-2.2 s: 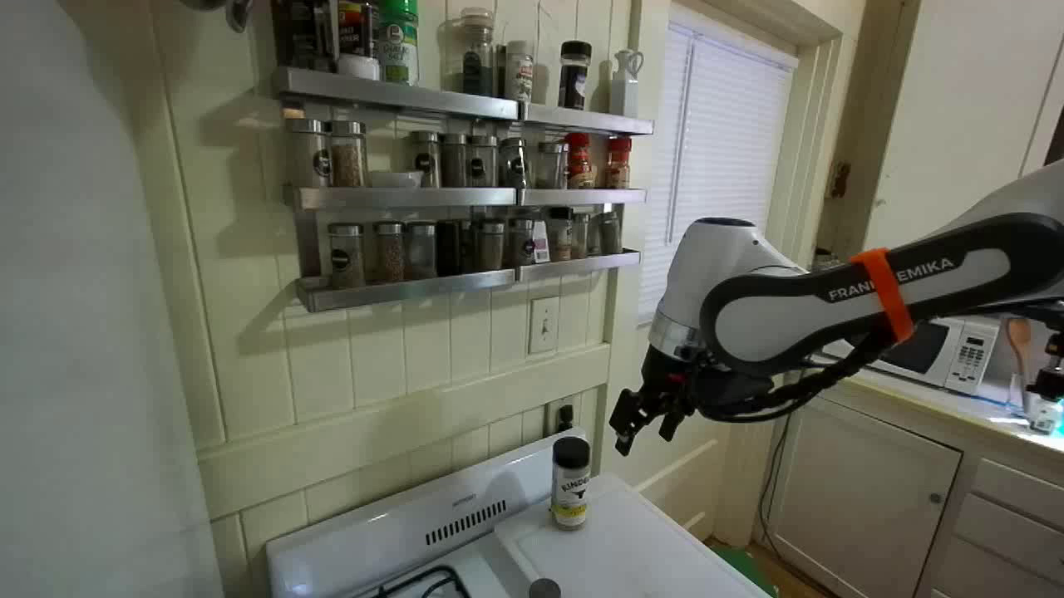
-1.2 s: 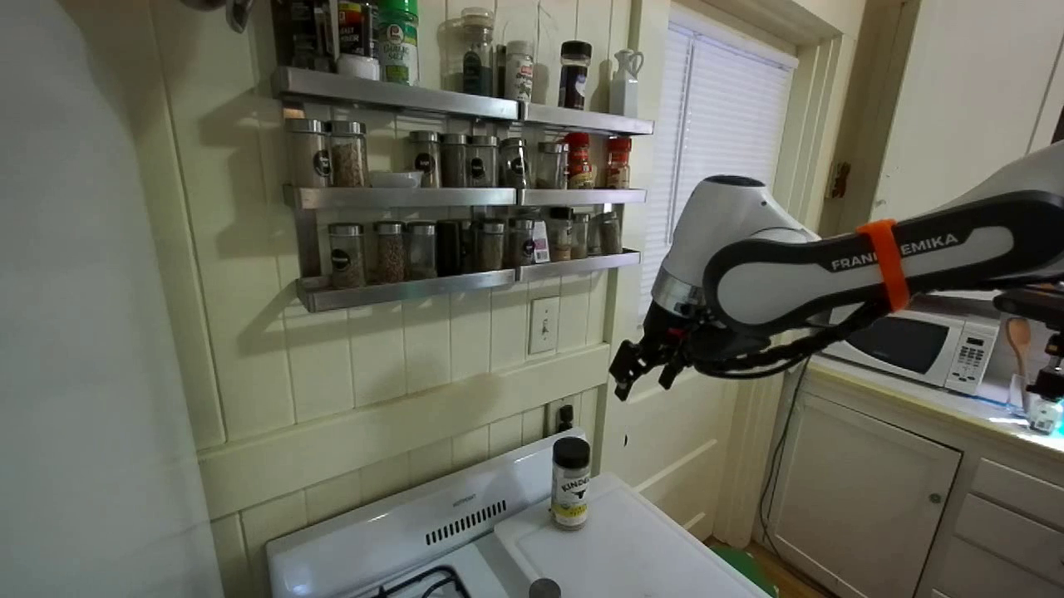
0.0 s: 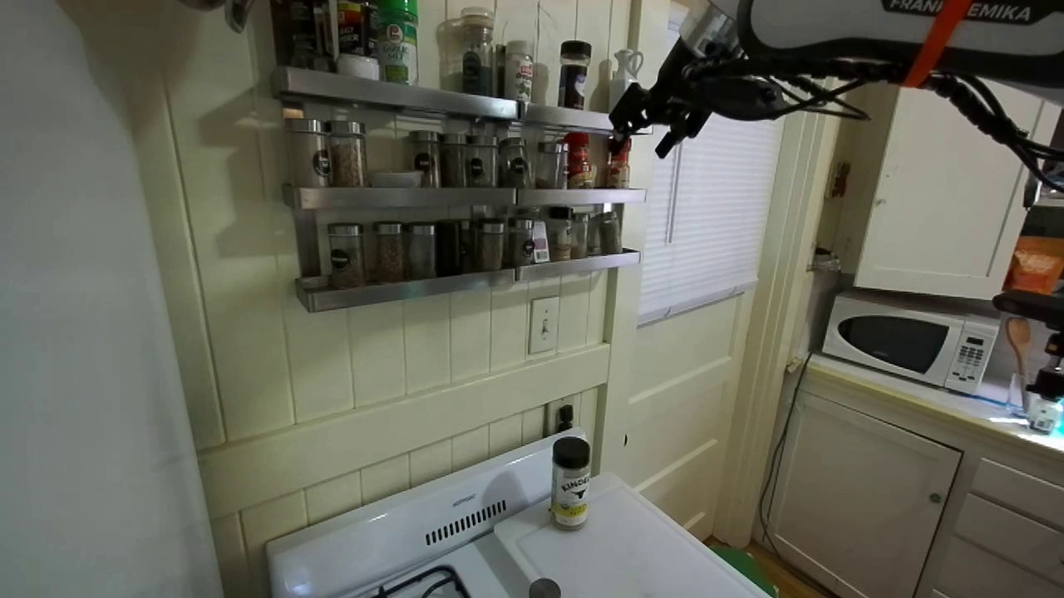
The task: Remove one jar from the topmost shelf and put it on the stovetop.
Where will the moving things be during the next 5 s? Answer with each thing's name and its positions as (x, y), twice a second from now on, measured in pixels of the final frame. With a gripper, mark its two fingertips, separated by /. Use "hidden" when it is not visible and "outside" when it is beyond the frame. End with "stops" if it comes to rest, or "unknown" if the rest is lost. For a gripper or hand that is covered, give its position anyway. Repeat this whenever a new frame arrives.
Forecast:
dark spice jar with black lid: (574, 78) (574, 78) (574, 78) (574, 78) (572, 77) (571, 77) (576, 49) (597, 32) (620, 55) (655, 113) (696, 191)
gripper: (659, 153)/(616, 152) (655, 109)/(612, 110) (641, 89)/(599, 87) (617, 67)/(576, 59) (601, 61)/(562, 50) (585, 55)/(562, 49) (592, 17)/(568, 11) outside (633, 6)/(602, 0) (678, 65)/(644, 61) (723, 190)/(688, 188)

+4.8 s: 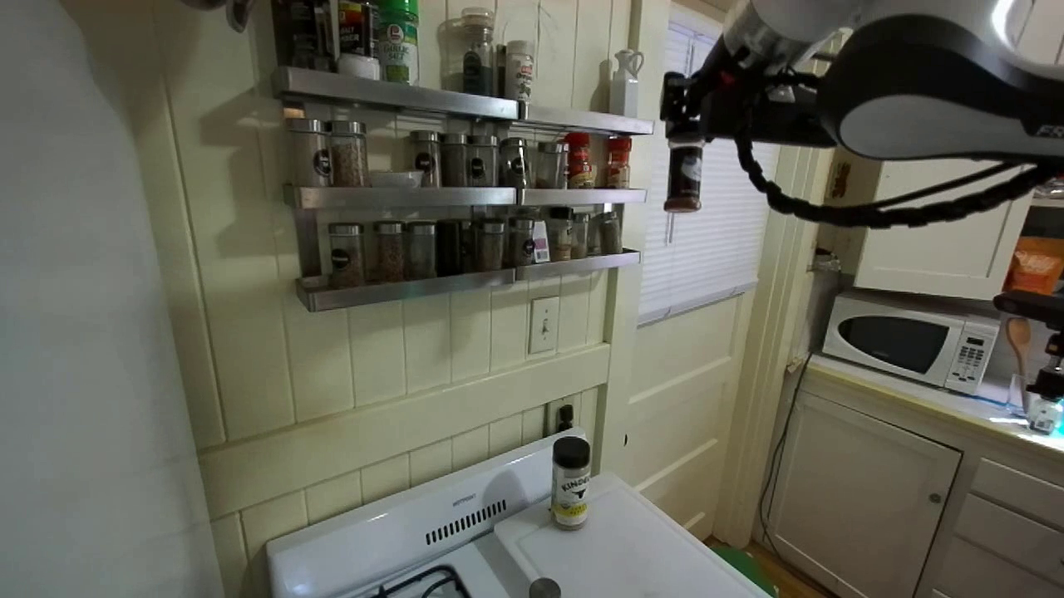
dark spice jar with black lid: (685, 166) (711, 228) (667, 278) (618, 328) (584, 377) (591, 426) (598, 475) (617, 510) (616, 521) (613, 519) (603, 519)
gripper: (707, 136)/(672, 133) (733, 206)/(698, 204) (691, 192)/(658, 190) (598, 275)/(566, 275) (597, 345)/(565, 350) (597, 356)/(566, 362) (602, 434)/(570, 446) (629, 477)/(597, 487) (629, 482)/(598, 491) (625, 489)/(595, 497) (620, 498)/(591, 505)

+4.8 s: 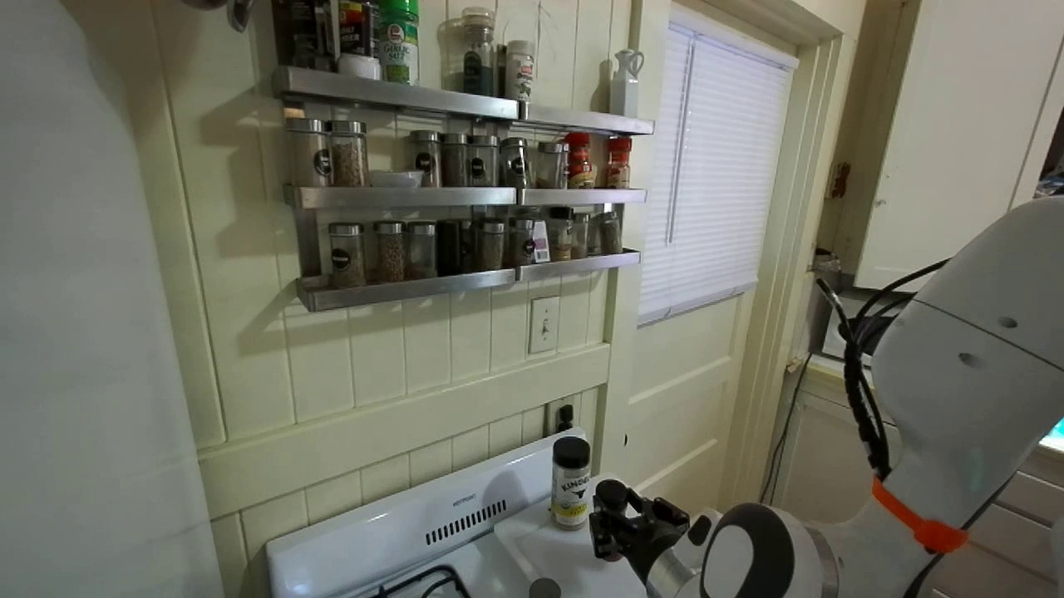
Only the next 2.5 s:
dark spice jar with black lid: (610, 520) (593, 517) (585, 522) (577, 527) stops
gripper: (624, 495)/(595, 502) (608, 494)/(579, 501) (616, 491)/(565, 502) (622, 510)/(569, 517) (636, 482)/(581, 486) unknown

